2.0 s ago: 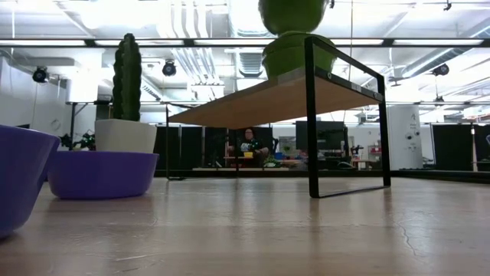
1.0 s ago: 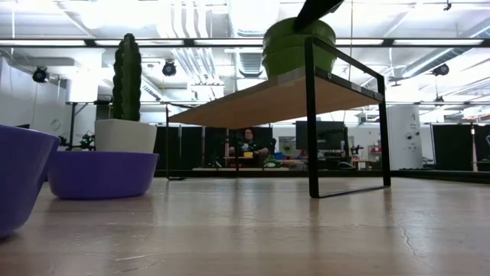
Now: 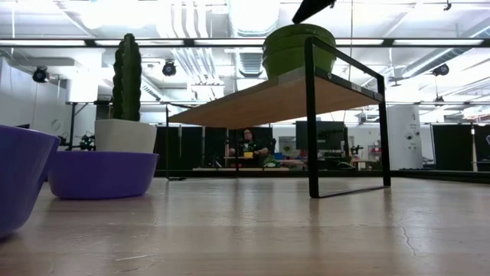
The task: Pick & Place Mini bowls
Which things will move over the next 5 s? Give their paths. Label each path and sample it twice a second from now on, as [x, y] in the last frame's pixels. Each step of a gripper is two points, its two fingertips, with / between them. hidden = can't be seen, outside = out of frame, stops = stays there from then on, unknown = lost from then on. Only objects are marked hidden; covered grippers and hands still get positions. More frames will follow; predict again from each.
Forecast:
purple bowl: [103, 175] [103, 175] [103, 175] [103, 175] [103, 175] [103, 175] [109, 147] [115, 119] [135, 101] [175, 98] [214, 95]
robot's left gripper: outside outside outside [89, 111]/[79, 114] [68, 131]/[55, 132] [69, 142]/[55, 143] [86, 155]/[78, 158] [75, 142]/[75, 142] [142, 39]/[142, 39] [202, 49]/[202, 49] [218, 83]/[218, 83]
robot's right gripper: [285, 35]/[286, 34] [287, 42]/[288, 41] outside outside outside outside outside outside outside outside outside

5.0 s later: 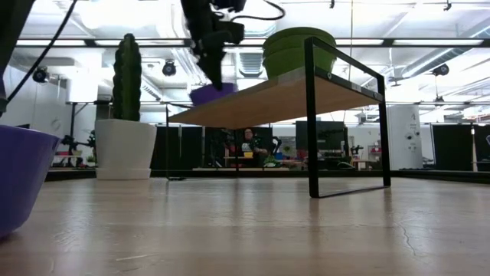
purple bowl: [4, 180] [4, 180] [4, 180] [4, 180] [4, 180] [4, 180] [4, 180] [4, 180] [4, 180] [12, 125] [63, 12]
robot's left gripper: [218, 83]/[218, 83] [221, 91]/[221, 91] [216, 80]/[217, 80] [165, 38]/[164, 34] outside outside outside [0, 130]/outside outside [9, 145]/[8, 145] [89, 18]/[89, 18]

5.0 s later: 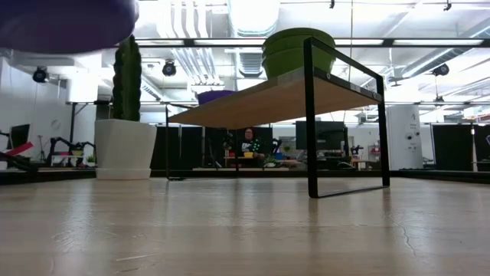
purple bowl: [63, 12] [196, 5] [225, 51] [219, 81] [222, 86] [217, 94] stops
robot's left gripper: [89, 18]/[89, 18] [181, 12]/[181, 12] [204, 54]/[204, 54] [197, 78]/[197, 78] [200, 86]/[200, 86] [196, 86]/[204, 83] [197, 80]/[205, 76] [203, 75]/[203, 74] [204, 75]/[204, 75] outside outside

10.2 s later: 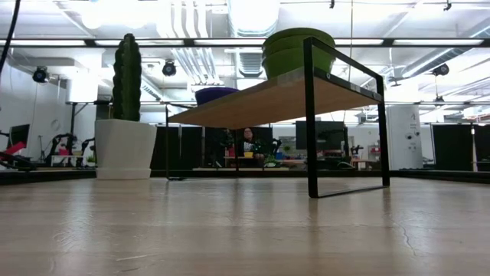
purple bowl: hidden [219, 8] [217, 67] [220, 80] [218, 86] [216, 92] stops
robot's left gripper: outside outside [225, 63]/[225, 63] [227, 77]/[227, 77] [224, 81]/[224, 80] [224, 72]/[226, 71] [226, 40]/[227, 39] outside outside outside outside

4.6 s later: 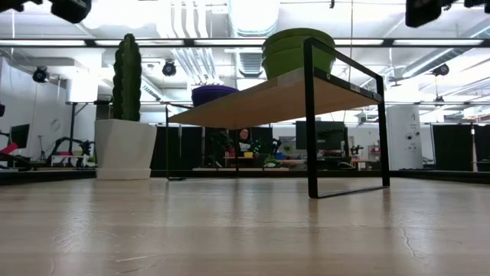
robot's left gripper: outside outside [99, 36]/[99, 36] [98, 55]/[98, 55] stops
robot's right gripper: outside outside [439, 7]/[439, 7] [439, 38]/[439, 38] stops

